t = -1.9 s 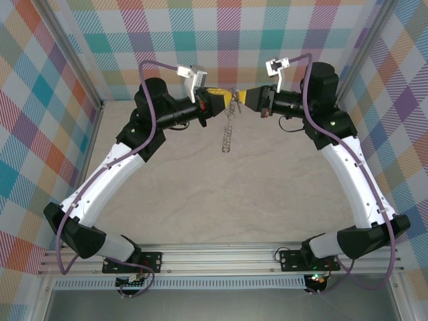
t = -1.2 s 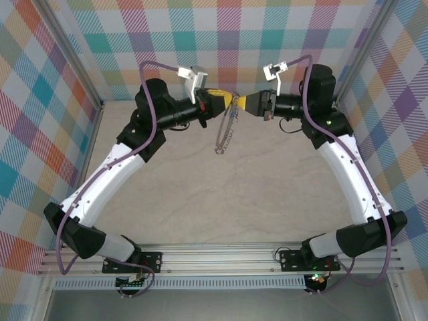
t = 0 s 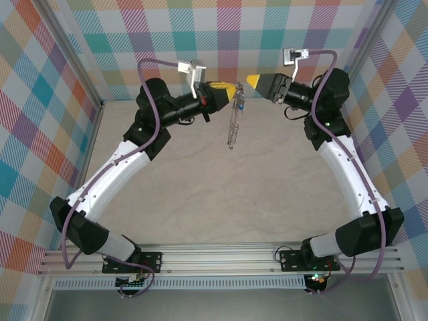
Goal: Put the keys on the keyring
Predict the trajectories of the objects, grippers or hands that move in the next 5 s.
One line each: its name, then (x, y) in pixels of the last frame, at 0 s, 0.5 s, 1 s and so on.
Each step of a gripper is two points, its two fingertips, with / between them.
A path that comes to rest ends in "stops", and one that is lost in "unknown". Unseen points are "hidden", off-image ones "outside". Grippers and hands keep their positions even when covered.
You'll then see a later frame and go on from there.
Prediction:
large metal keyring with small rings: (235, 116) (239, 112) (237, 112) (235, 112) (232, 113) (227, 116) (231, 125) (230, 121) (226, 119) (229, 114) (231, 109)
blue-headed key: (241, 106) (239, 98) (239, 98) (239, 100) (239, 103) (238, 106) (239, 114) (235, 110) (235, 108) (238, 102) (240, 97)
robot's left gripper: (234, 88)/(234, 88) (233, 81)/(233, 81) (233, 81)/(233, 81) (233, 80)/(233, 80) (213, 69)/(221, 77) (218, 85)/(223, 92) (221, 90)/(225, 96) (224, 89)/(227, 94) (229, 91)/(231, 94) (233, 92)/(233, 92) (231, 87)/(231, 87)
robot's right gripper: (248, 79)/(248, 79) (242, 80)/(242, 80) (239, 82)/(239, 81) (237, 83)/(237, 83) (239, 87)/(239, 87) (236, 93)/(236, 93) (234, 97)/(234, 97) (233, 97)/(233, 97) (232, 97)/(232, 97) (233, 96)/(233, 95) (234, 102)/(236, 100)

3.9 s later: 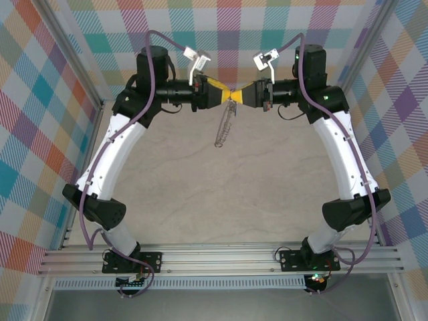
large metal keyring with small rings: (225, 120) (228, 115) (231, 110) (233, 106) (231, 109) (232, 108) (231, 110) (234, 112) (232, 109) (230, 108) (227, 109)
blue-headed key: (235, 109) (237, 103) (240, 98) (242, 92) (239, 92) (235, 95) (237, 96) (234, 95) stops
robot's left gripper: (228, 90)/(230, 94) (232, 93)/(232, 93) (232, 89)/(232, 89) (230, 82)/(230, 82) (230, 82)/(230, 82) (229, 80)/(229, 80) stops
robot's right gripper: (232, 97)/(232, 97) (233, 96)/(233, 96) (233, 101)/(235, 99) (235, 102)/(237, 100) (242, 100)/(243, 99) (251, 97)/(254, 96) (250, 81)/(251, 80) (242, 81)/(242, 81) (238, 83)/(238, 83) (236, 86)/(236, 86) (231, 95)/(231, 94)

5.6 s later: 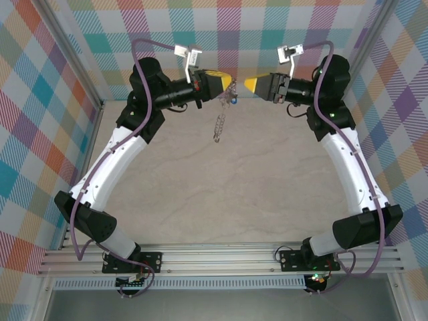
large metal keyring with small rings: (223, 111) (225, 111) (226, 111) (227, 110) (226, 110) (232, 108) (235, 115) (224, 124) stops
blue-headed key: (233, 100) (233, 100) (233, 100) (233, 100) (231, 98) (234, 98) (240, 106) (236, 115) (232, 116) stops
robot's left gripper: (230, 78)/(230, 78) (230, 78)/(230, 78) (230, 77)/(230, 78) (230, 77)/(230, 77) (229, 77)/(229, 77) (215, 75)/(224, 83) (214, 88)/(219, 95) (220, 95)/(222, 98) (222, 97)/(224, 100) (224, 99)/(225, 100) (227, 101)/(227, 101)
robot's right gripper: (246, 83)/(246, 82) (237, 77)/(237, 77) (233, 81)/(233, 81) (232, 82)/(232, 82) (232, 81)/(232, 81) (237, 81)/(237, 81) (241, 92)/(241, 92) (232, 101)/(232, 101) stops

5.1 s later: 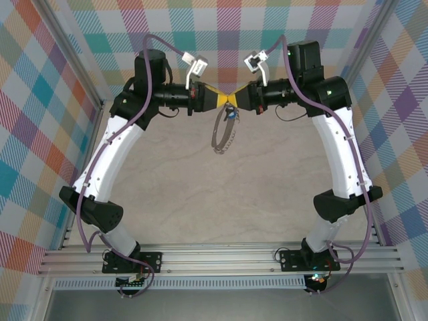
large metal keyring with small rings: (225, 126) (228, 120) (230, 113) (233, 108) (232, 109) (232, 109) stops
blue-headed key: (232, 114) (233, 108) (234, 101) (235, 96) (234, 95) (233, 95) (234, 95) (236, 96) (233, 97) (227, 98) (226, 98)
robot's left gripper: (227, 99)/(227, 99) (229, 87)/(229, 87) (229, 82)/(229, 82) (230, 80)/(230, 80) stops
robot's right gripper: (228, 100)/(229, 99) (245, 95)/(249, 92) (244, 90)/(247, 87) (237, 89)/(239, 87) (233, 90)/(234, 89) (233, 88)/(233, 88) (236, 91)/(237, 89) (238, 86)/(238, 84) (236, 83)/(236, 83) (234, 88)/(234, 88) (232, 93)/(232, 92)

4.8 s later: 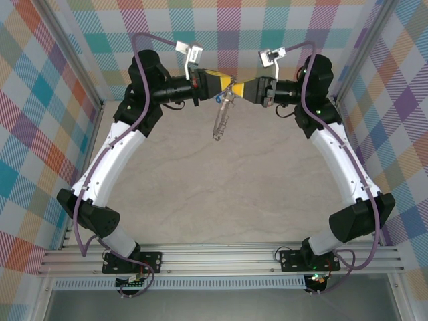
large metal keyring with small rings: (225, 110) (234, 108) (233, 109) (230, 109) (226, 109) (223, 118) (220, 129) (220, 134) (222, 133) (222, 128) (220, 134)
blue-headed key: (220, 98) (236, 98) (236, 98) (236, 99) (235, 99) (235, 105) (234, 113) (233, 117) stops
robot's left gripper: (230, 79)/(230, 79) (231, 77)/(232, 77) (232, 76)/(232, 76) (232, 77)/(232, 77) (232, 77)/(232, 77) (215, 78)/(225, 90) (214, 90)/(219, 100) (220, 95)/(223, 101) (223, 97)/(224, 101) (225, 100)/(225, 101) (225, 103)/(225, 105)
robot's right gripper: (232, 90)/(232, 89) (249, 85)/(250, 84) (240, 77)/(240, 76) (234, 79)/(234, 79) (234, 81)/(234, 81) (242, 88)/(242, 88) (233, 98)/(233, 98) (231, 103)/(231, 103) (228, 104)/(228, 104) stops

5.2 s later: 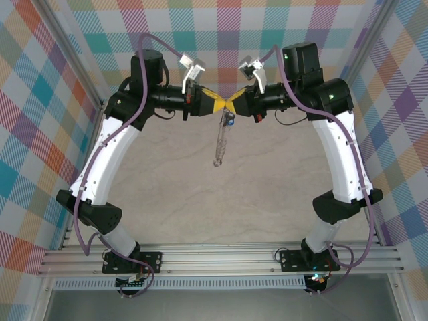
large metal keyring with small rings: (221, 135) (232, 115) (233, 107) (236, 109) (232, 110) (227, 109) (225, 109) (231, 107) (235, 110) (232, 111) (231, 109)
blue-headed key: (230, 121) (236, 106) (235, 96) (236, 94) (238, 97) (235, 100) (230, 104) (234, 102) (236, 98) (234, 95) (232, 95)
robot's left gripper: (225, 104)/(225, 105) (227, 94)/(228, 94) (227, 78)/(227, 78) (231, 77)/(231, 77) stops
robot's right gripper: (227, 105)/(227, 105) (238, 93)/(243, 89) (247, 84)/(251, 81) (240, 88)/(243, 84) (239, 88)/(240, 86) (236, 95)/(236, 95) (229, 98)/(229, 98) (230, 101)/(232, 98) (256, 88)/(258, 86) (245, 78)/(246, 77) (235, 80)/(236, 79)

